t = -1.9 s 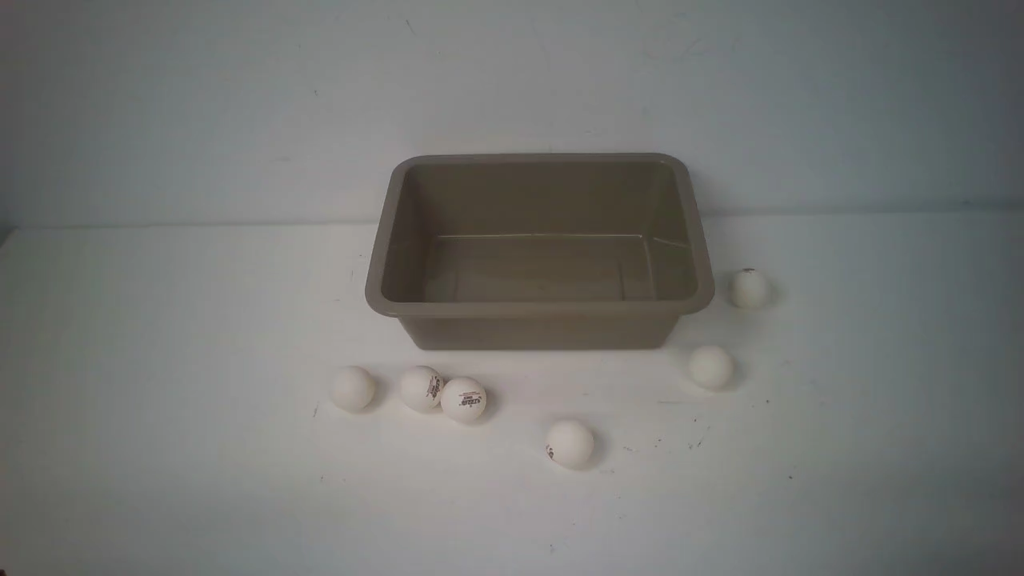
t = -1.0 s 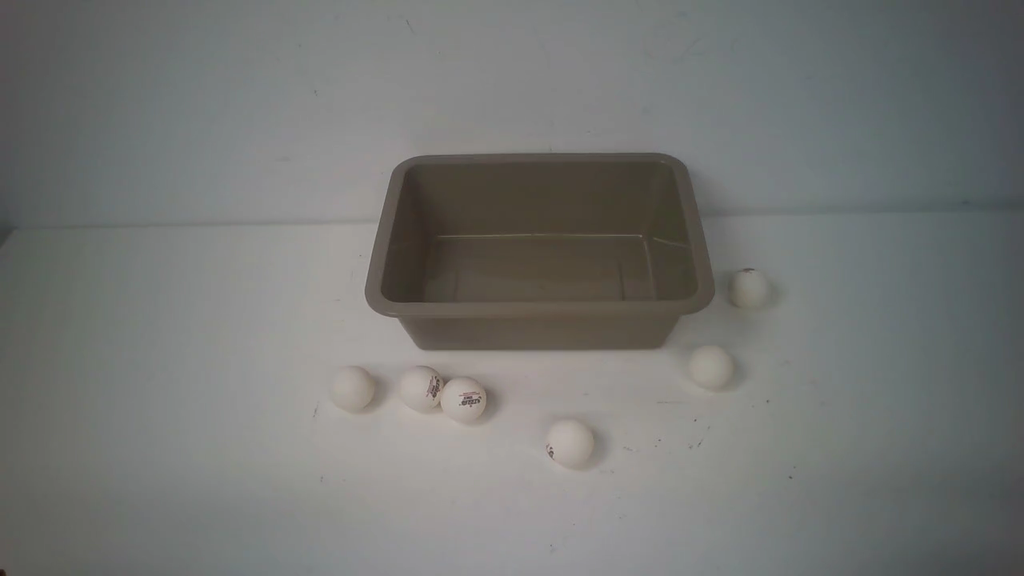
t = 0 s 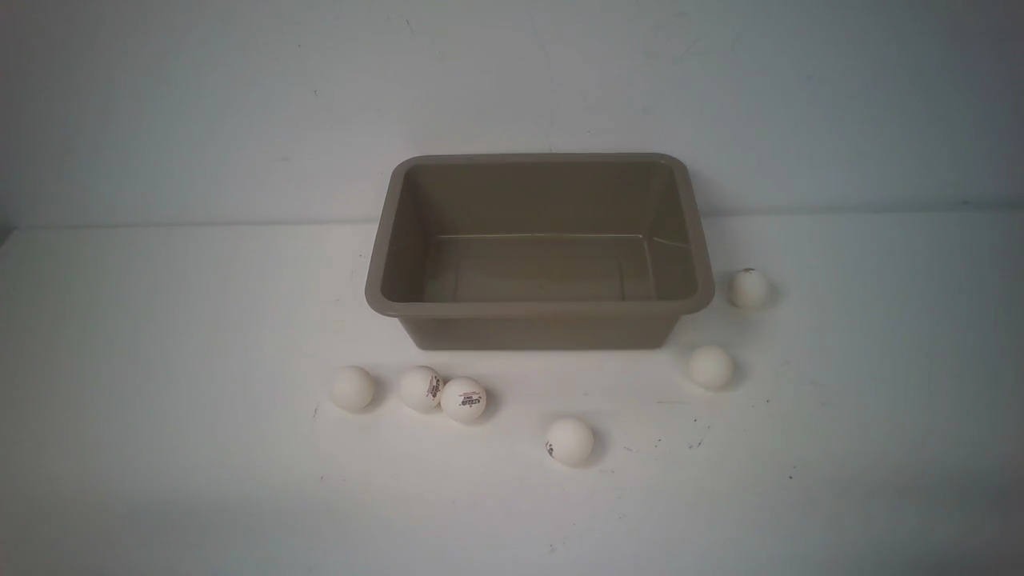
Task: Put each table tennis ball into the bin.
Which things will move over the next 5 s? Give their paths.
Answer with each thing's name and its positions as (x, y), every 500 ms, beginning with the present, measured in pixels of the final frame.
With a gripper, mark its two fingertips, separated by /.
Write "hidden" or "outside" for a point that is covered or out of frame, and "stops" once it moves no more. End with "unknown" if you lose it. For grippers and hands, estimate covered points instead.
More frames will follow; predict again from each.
robot's left gripper: outside outside outside outside outside (3, 458)/(60, 481) (215, 569)/outside outside outside outside (86, 197)/(86, 197)

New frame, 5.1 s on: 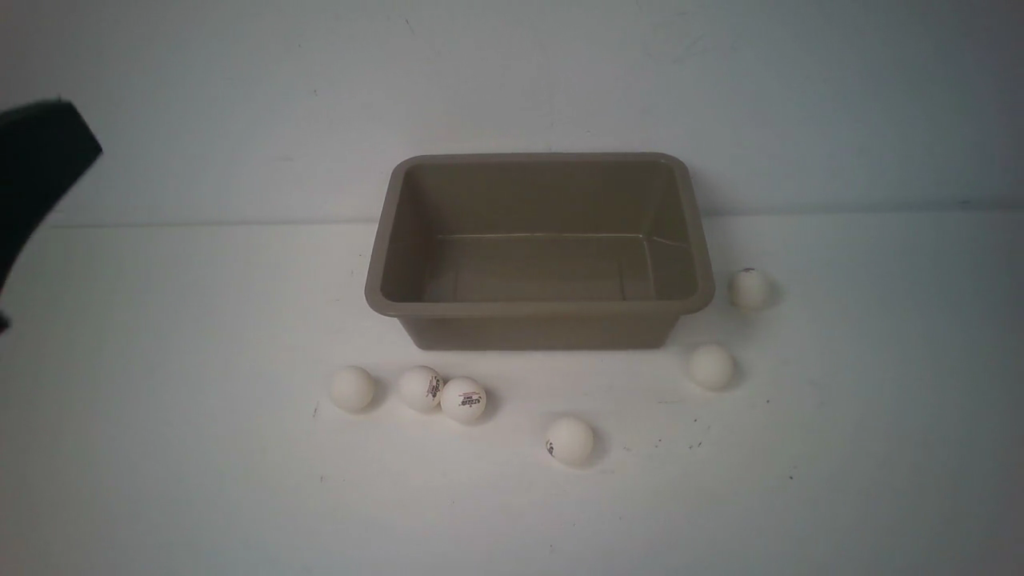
white table tennis ball: (352, 389) (352, 389) (352, 389) (352, 389) (352, 389) (352, 389) (352, 389) (352, 389) hidden (457, 225) (494, 278)
robot's left gripper: (87, 138)/(87, 138) (53, 111)/(53, 111) (105, 362)/(105, 362) (258, 318)/(258, 319) (300, 302)/(338, 326) (316, 359)/(358, 382) (338, 378)/(380, 398) (280, 322)/(315, 339) (408, 158)/(441, 177) (446, 187)/(475, 206) (455, 181)/(504, 211)
robot's right gripper: outside (977, 192)/(977, 192) (944, 191)/(944, 191) (914, 191)/(914, 191) (908, 200)/(908, 200) (904, 206)/(904, 206) (903, 208)/(903, 208) (901, 209)/(901, 209) (831, 278)/(831, 278) (744, 338)/(751, 334) (703, 357)/(750, 332)

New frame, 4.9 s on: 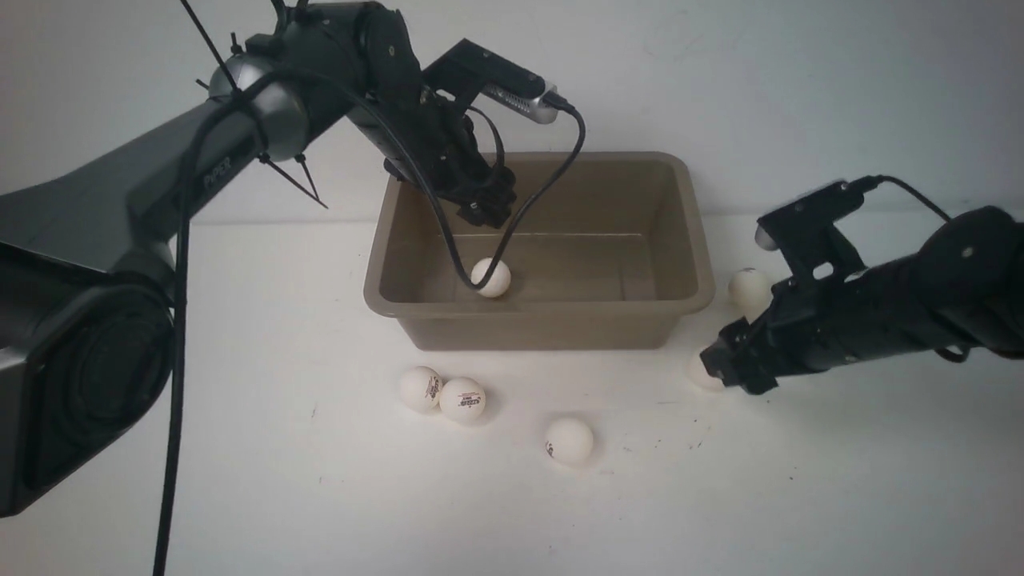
white table tennis ball: (491, 277) (507, 280) (518, 283) (518, 283) (513, 283) stops
white table tennis ball: (710, 366) (710, 366) hidden hidden hidden (722, 275) (629, 193) (580, 268) (549, 271) (534, 264) (518, 257)
robot's left gripper: (456, 191)/(503, 220) outside/(481, 2) outside outside (217, 261)/(261, 291) (284, 421)/(322, 443) (389, 388)/(423, 413) (399, 380)/(440, 408) (397, 373)/(439, 399) (396, 382)/(437, 407) (413, 359)/(454, 381)
robot's right gripper: (712, 364)/(756, 340) (681, 357)/(726, 332) (691, 376)/(735, 350) (690, 382)/(729, 360) (693, 382)/(723, 366) (700, 287)/(735, 270) (601, 182)/(632, 168) (564, 160)/(615, 141) (565, 184)/(611, 167) stops

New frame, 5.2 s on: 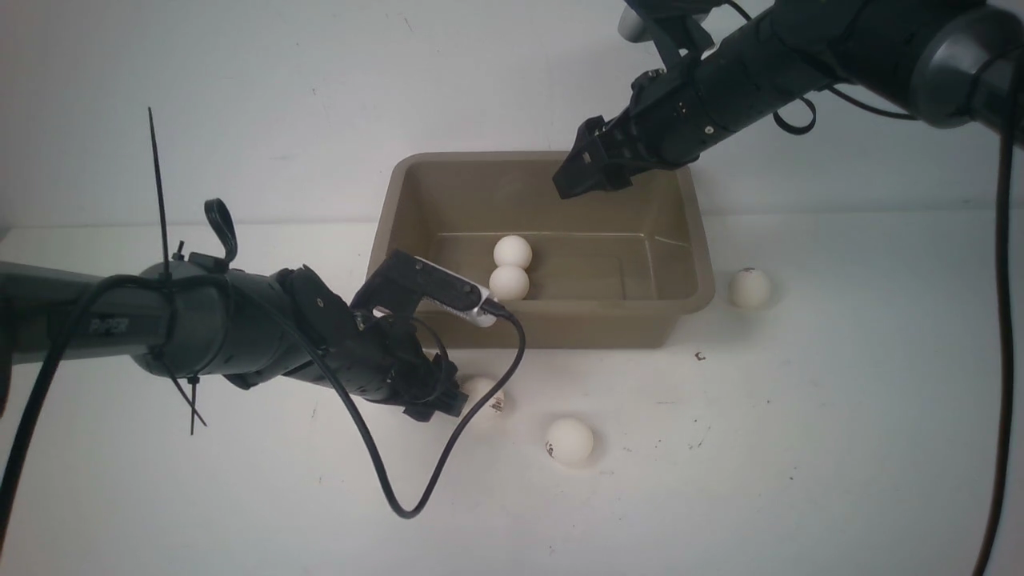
white table tennis ball: (512, 254) (528, 259) (549, 262) (569, 261) (592, 259) (618, 258) hidden (568, 250) (548, 253) (540, 257) (540, 257)
white table tennis ball: hidden hidden (440, 198) (490, 216) (529, 231) (524, 236) (519, 237) stops
white table tennis ball: (482, 400) (499, 422) (518, 446) (526, 456) (533, 464) (533, 464) (533, 464) hidden hidden hidden hidden
white table tennis ball: (570, 442) (570, 442) (570, 442) (571, 441) (572, 440) (574, 441) (581, 443) hidden hidden hidden (592, 446)
robot's left gripper: (415, 373)/(452, 392) (424, 388)/(456, 403) (441, 197)/(478, 215) (507, 196)/(541, 218) (401, 159)/(441, 174) (231, 135)/(278, 151) (203, 159)/(255, 180) (180, 132)/(237, 162) (195, 160)/(249, 190) stops
robot's right gripper: (563, 185)/(608, 169) (563, 185)/(608, 169) (569, 221)/(608, 206) (578, 217)/(609, 201) (647, 350)/(663, 335) (585, 402)/(604, 378) (522, 458)/(545, 416) (531, 483)/(545, 427) (524, 483)/(537, 427) (518, 491)/(529, 440) (489, 460)/(499, 419)

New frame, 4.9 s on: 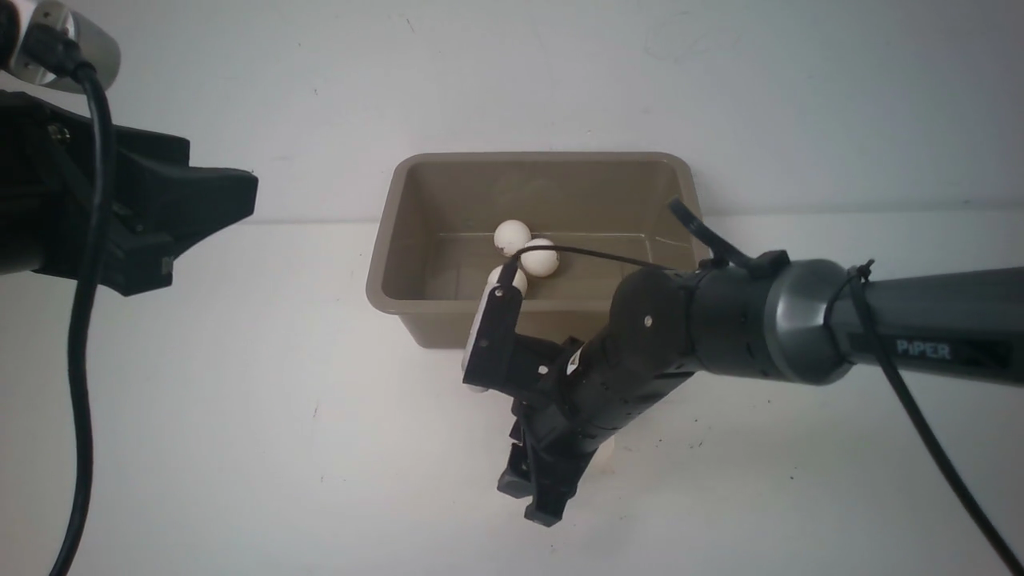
white table tennis ball: hidden (485, 162) (538, 239) (578, 281) (581, 274) (581, 274) (581, 274) (581, 274) hidden hidden hidden
white table tennis ball: (590, 446) (597, 443) (595, 441) (588, 439) (587, 439) (588, 440) (562, 437) (536, 438) (520, 441) (512, 442) (509, 443)
robot's left gripper: (195, 160)/(249, 190) (196, 162)/(245, 190) (198, 172)/(244, 200) (30, 143)/(93, 170) (56, 285)/(93, 294) (61, 291)/(97, 299) (62, 292)/(99, 300) (69, 298)/(105, 307) stops
robot's right gripper: (505, 482)/(514, 441) (454, 189)/(477, 151) (542, 240)/(565, 210) (563, 226)/(598, 184) (578, 318)/(603, 288) (555, 419)/(573, 389) (572, 459)/(591, 422) (574, 477)/(593, 440) (526, 398)/(550, 360) (458, 373)/(481, 341) (460, 434)/(483, 388)

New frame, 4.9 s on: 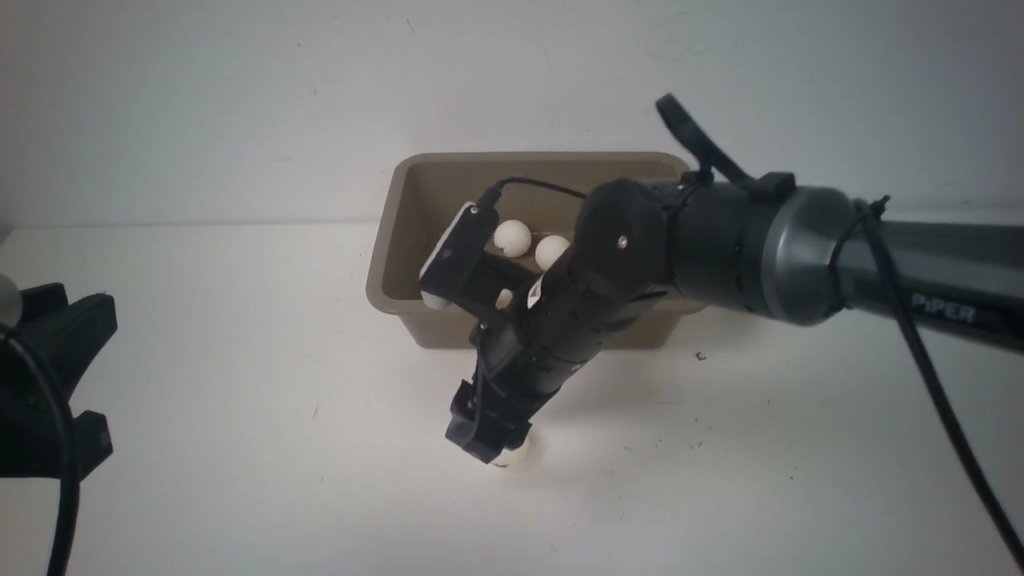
white table tennis ball: hidden hidden hidden hidden hidden (581, 274) (581, 274) (595, 259) (617, 233) stops
white table tennis ball: (509, 443) (507, 443) (506, 443) (506, 443) (504, 445) hidden hidden (532, 288) (458, 314) hidden hidden
robot's right gripper: (463, 426)/(485, 381) (474, 435)/(507, 395) (459, 424)/(493, 387) (470, 439)/(503, 401) (477, 462)/(509, 425) (469, 438)/(493, 406) (530, 186)/(557, 157) (539, 240)/(580, 198) (756, 7)/outside (779, 168)/(830, 147) (740, 248)/(784, 232)

